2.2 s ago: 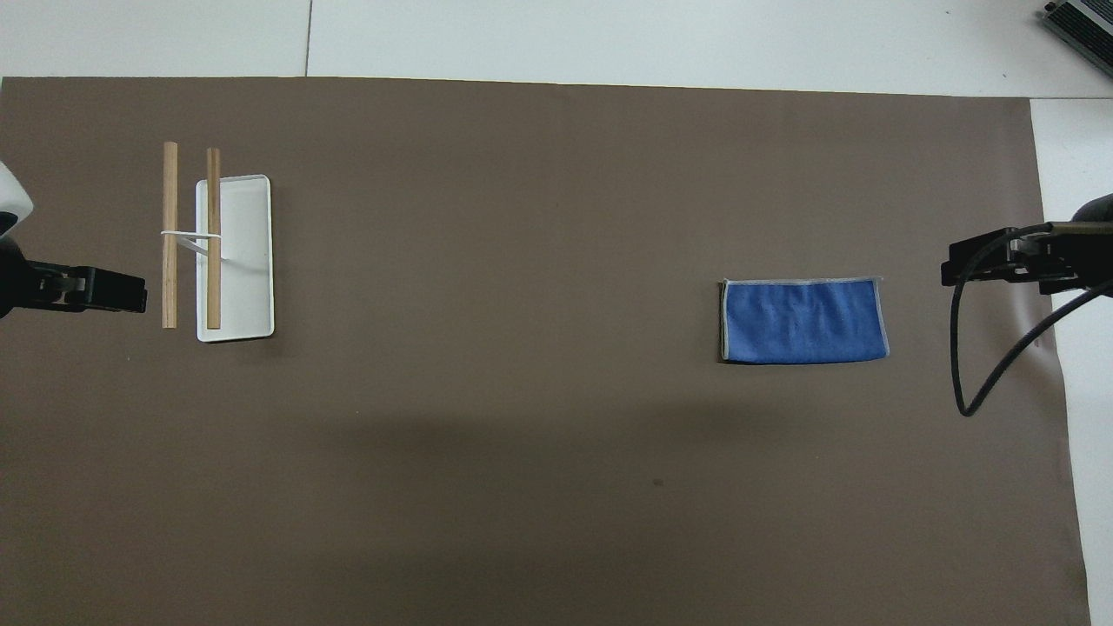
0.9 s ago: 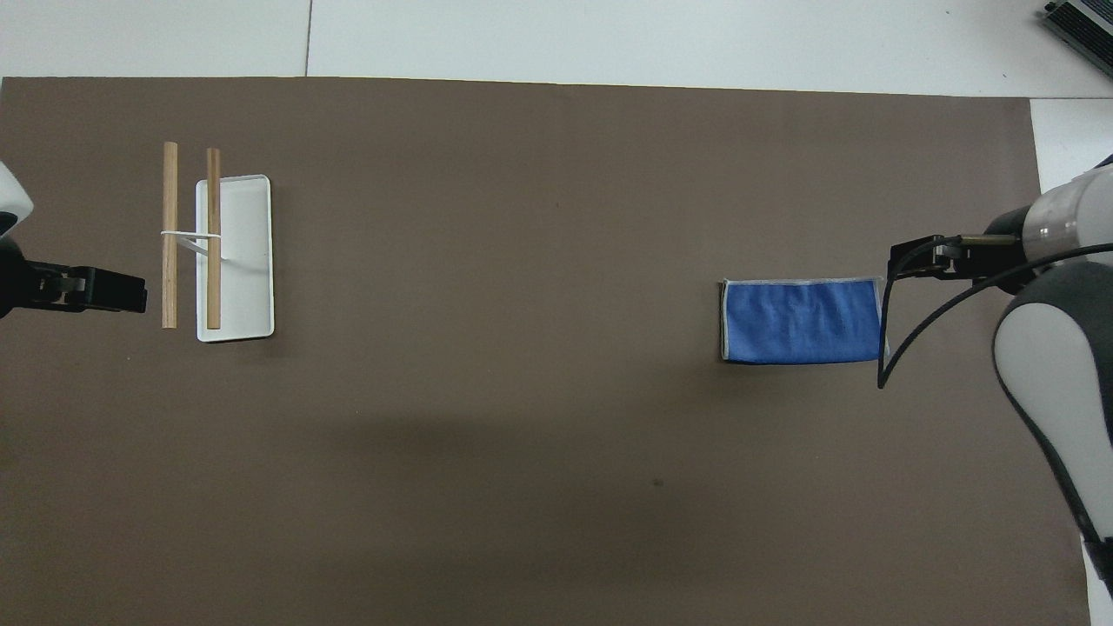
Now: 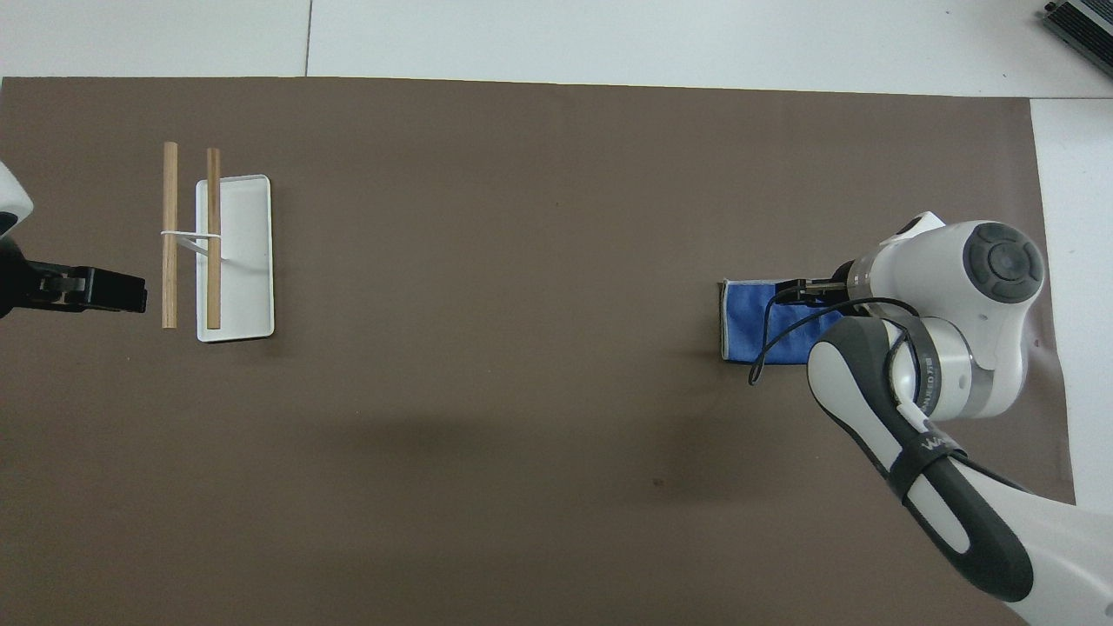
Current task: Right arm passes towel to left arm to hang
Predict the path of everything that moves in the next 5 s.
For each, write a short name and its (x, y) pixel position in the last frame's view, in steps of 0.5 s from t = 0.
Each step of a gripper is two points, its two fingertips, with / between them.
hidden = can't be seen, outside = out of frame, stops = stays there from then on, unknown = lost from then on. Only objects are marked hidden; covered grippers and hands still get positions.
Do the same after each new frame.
blue towel: (803, 322) (803, 322) (803, 318) (800, 315) (745, 315) (626, 312) (531, 289) (470, 269) (454, 264) stops
robot's left gripper: (136, 300)/(34, 295) (136, 300)/(34, 295) (136, 300)/(34, 295) (136, 300)/(34, 295) (136, 300)/(34, 295) (136, 300)/(34, 295) (136, 300)/(34, 295) (138, 300)/(36, 295) (167, 309)/(74, 309) (220, 292)/(158, 331) (294, 255)/(263, 326)
robot's right gripper: (843, 300)/(782, 298) (830, 312)/(773, 311) (831, 308)/(778, 307) (802, 305)/(794, 305) (748, 301)/(745, 301) (632, 299)/(628, 298) (552, 272)/(548, 270) (494, 243)/(490, 240) stops

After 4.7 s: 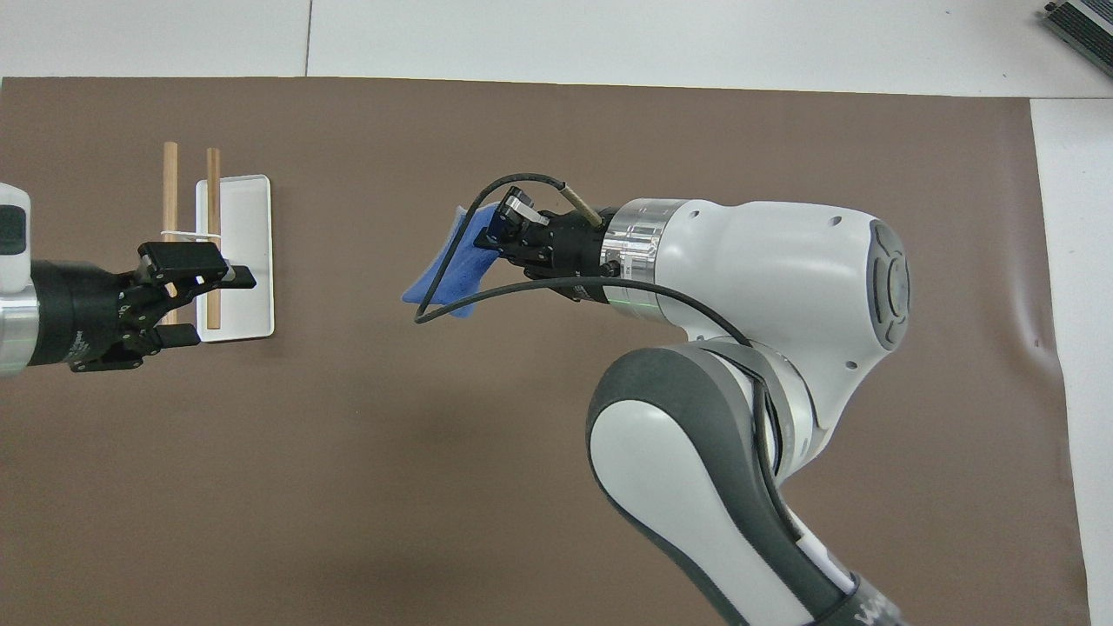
blue towel: (454, 264) (454, 264) (454, 264) (454, 264) (455, 263) (461, 265) (473, 271) (431, 290) (319, 264) (240, 243) (198, 233)
robot's left gripper: (246, 278)/(195, 331) (330, 250)/(310, 325) (399, 245)/(398, 325) (411, 240)/(417, 319) (425, 243)/(429, 303) (439, 266)/(439, 284) (436, 274)/(436, 276) (402, 263)/(402, 266) (284, 230)/(283, 232) (179, 204)/(178, 206) (101, 190)/(101, 193)
robot's right gripper: (485, 243)/(482, 239) (485, 243)/(482, 239) (486, 243)/(482, 239) (486, 243)/(482, 239) (487, 242)/(483, 239) (489, 241)/(486, 238) (503, 252)/(487, 234) (626, 269)/(580, 238) (732, 288)/(658, 264) (853, 291)/(771, 273) (882, 290)/(798, 274)

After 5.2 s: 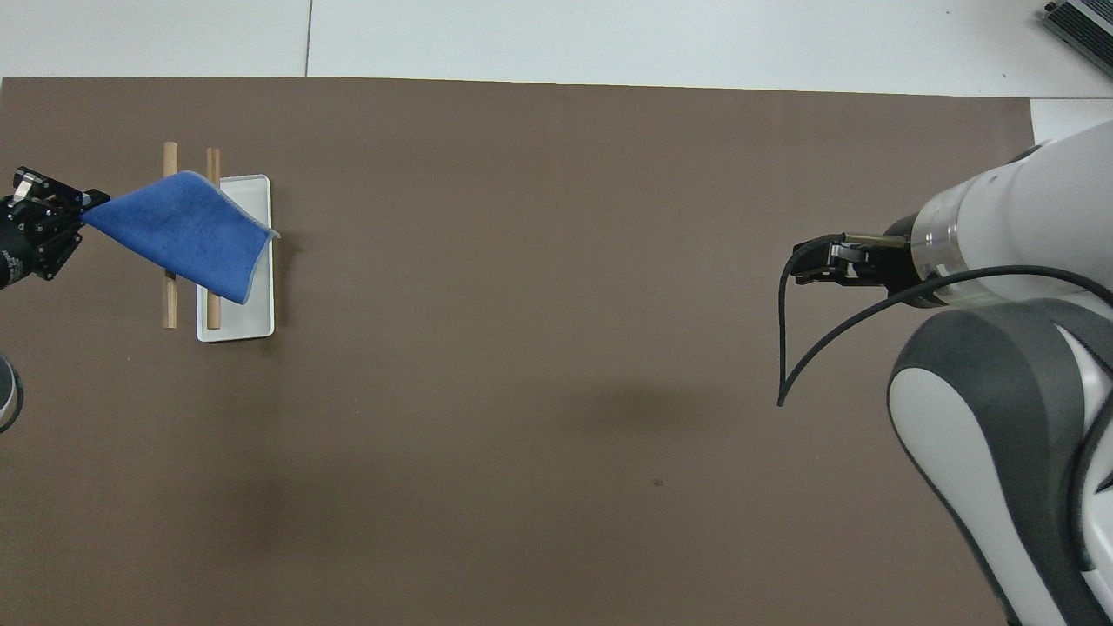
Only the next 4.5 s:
blue towel: (190, 231) (195, 239) (202, 244) stops
robot's left gripper: (98, 195)/(98, 198) (111, 233)/(111, 235) (133, 267)/(133, 269) (145, 275)/(144, 278) (140, 255)/(135, 302) (103, 249)/(96, 294) (72, 245)/(39, 286) (71, 230)/(17, 262) (153, 252)/(91, 270) (155, 274)/(89, 280)
robot's right gripper: (887, 290)/(802, 275) (894, 288)/(810, 273) (903, 287)/(818, 272) (928, 282)/(844, 268) (967, 279)/(881, 267) (1013, 291)/(926, 278) (1031, 290)/(943, 275) (1027, 290)/(938, 276) (1018, 286)/(929, 274) (1012, 284)/(922, 273)

